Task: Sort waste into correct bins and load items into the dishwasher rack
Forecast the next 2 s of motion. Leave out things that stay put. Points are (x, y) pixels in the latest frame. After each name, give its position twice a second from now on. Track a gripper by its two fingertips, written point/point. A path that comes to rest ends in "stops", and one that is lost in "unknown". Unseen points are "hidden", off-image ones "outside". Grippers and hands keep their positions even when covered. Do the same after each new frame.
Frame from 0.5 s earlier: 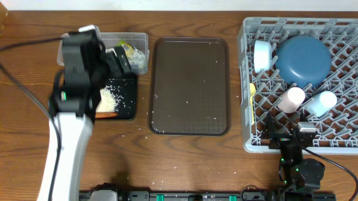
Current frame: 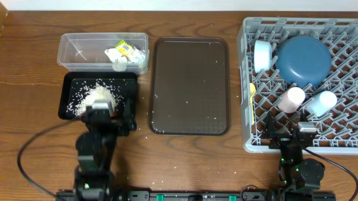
robot's left gripper: (101, 101)/(130, 101) (103, 113)/(131, 113) stops

